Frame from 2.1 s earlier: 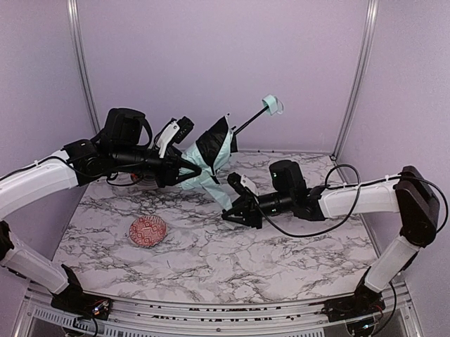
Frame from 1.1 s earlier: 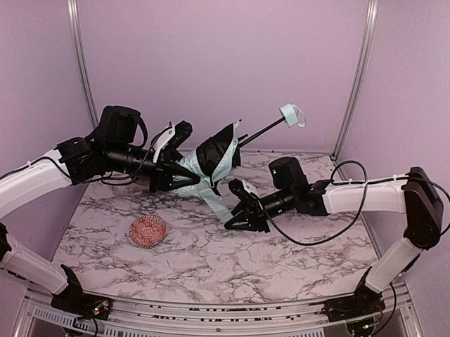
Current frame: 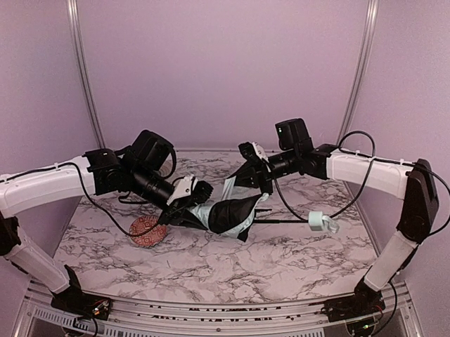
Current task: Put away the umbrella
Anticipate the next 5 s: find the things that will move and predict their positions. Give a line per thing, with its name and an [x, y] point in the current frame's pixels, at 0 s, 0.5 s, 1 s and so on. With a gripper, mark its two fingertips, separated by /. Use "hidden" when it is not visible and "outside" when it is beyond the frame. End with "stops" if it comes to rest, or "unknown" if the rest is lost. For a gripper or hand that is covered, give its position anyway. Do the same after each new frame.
mint and black folding umbrella: [236, 216] [240, 244] [237, 259] [234, 263] [234, 266] [234, 265] [234, 261] [233, 252] [228, 236] [225, 224] [222, 221]
robot's left gripper: [211, 221]/[207, 232] [218, 242]/[213, 252] [211, 262]/[209, 269] [212, 269]/[210, 274] [210, 267]/[210, 275] [211, 257]/[211, 274] [216, 258]/[215, 271] [216, 256]/[217, 264] [206, 237]/[210, 247] [200, 226]/[205, 235] [202, 222]/[207, 230]
robot's right gripper: [229, 180]/[229, 180] [232, 199]/[232, 199] [226, 245]/[226, 245] [216, 258]/[216, 258] [208, 260]/[208, 260] [208, 262]/[208, 262] [207, 259]/[207, 259] [211, 260]/[210, 254] [222, 261]/[221, 252] [221, 233]/[228, 224] [214, 254]/[219, 250]

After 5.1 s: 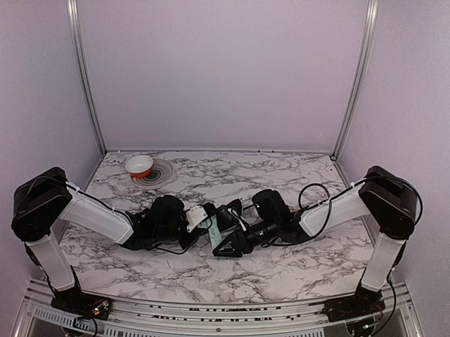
mint and black folding umbrella: [221, 220] [222, 219] [223, 220] [222, 225] [222, 223] [223, 222] [224, 222] [225, 219] [224, 212] [221, 202] [219, 186]
robot's left gripper: [202, 222]/[207, 230] [201, 223]/[207, 232] [212, 222]/[217, 227] [213, 231]/[218, 232] [206, 226]/[215, 229] [202, 218]/[212, 233] [203, 220]/[212, 242] [209, 229]/[212, 236] [205, 225]/[209, 229] [206, 218]/[209, 218] [207, 202]/[209, 201]
robot's right gripper: [214, 254]/[218, 250] [212, 243]/[212, 243] [212, 239]/[212, 239] [224, 248]/[224, 248] [227, 241]/[227, 241] [224, 242]/[224, 242] [223, 240]/[223, 240] [222, 239]/[223, 239] [224, 224]/[224, 224] [223, 224]/[223, 224] [220, 212]/[220, 212]

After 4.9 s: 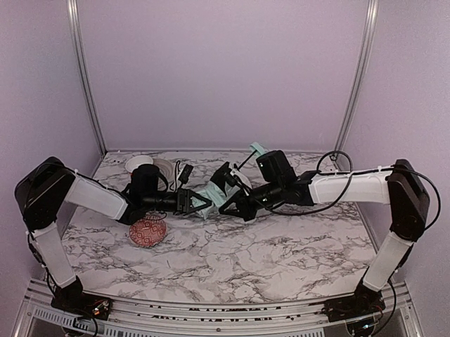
mint and black folding umbrella: [219, 188] [217, 174] [224, 175] [228, 178] [226, 199] [226, 215] [227, 219] [227, 218] [223, 197] [218, 181] [215, 181]
robot's left gripper: [207, 203]/[209, 202] [204, 190]/[205, 188] [213, 194]/[213, 194] [218, 200]/[218, 201] [202, 210]/[206, 216] [199, 218]/[200, 226] [194, 224]/[195, 233] [187, 191]/[199, 219] [194, 154]/[210, 171] [211, 149]/[214, 174] [221, 165]/[219, 186]
robot's right gripper: [220, 213]/[220, 213] [218, 194]/[218, 193] [220, 193]/[221, 191] [233, 195]/[236, 188] [261, 202]/[265, 185] [221, 208]/[226, 191] [214, 237]/[216, 222] [221, 223]/[223, 219] [220, 190]/[221, 183] [215, 188]/[214, 181] [212, 187]/[210, 180]

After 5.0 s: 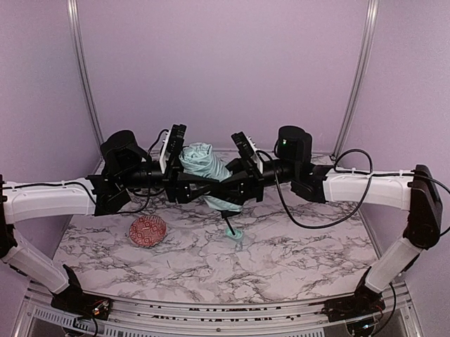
mint and black folding umbrella: [214, 181] [212, 183] [196, 156] [186, 130] [193, 203] [214, 206] [228, 212] [217, 234] [214, 231] [213, 230] [219, 229]
robot's left gripper: [221, 165]/[219, 184] [220, 166]/[220, 175] [202, 131]/[207, 138] [183, 104]/[193, 107] [196, 202]/[203, 205] [221, 184]/[229, 187] [228, 204]/[237, 205] [213, 207]/[242, 210] [184, 197]/[213, 199] [181, 223]/[204, 227] [183, 216]/[207, 222]
robot's right gripper: [212, 188]/[210, 180] [216, 196]/[211, 171] [242, 180]/[253, 150] [260, 154]/[280, 131] [260, 167]/[279, 144] [261, 161]/[280, 137] [264, 156]/[282, 137] [263, 161]/[281, 142] [272, 164]/[295, 150] [298, 179]/[323, 173] [299, 178]/[324, 172]

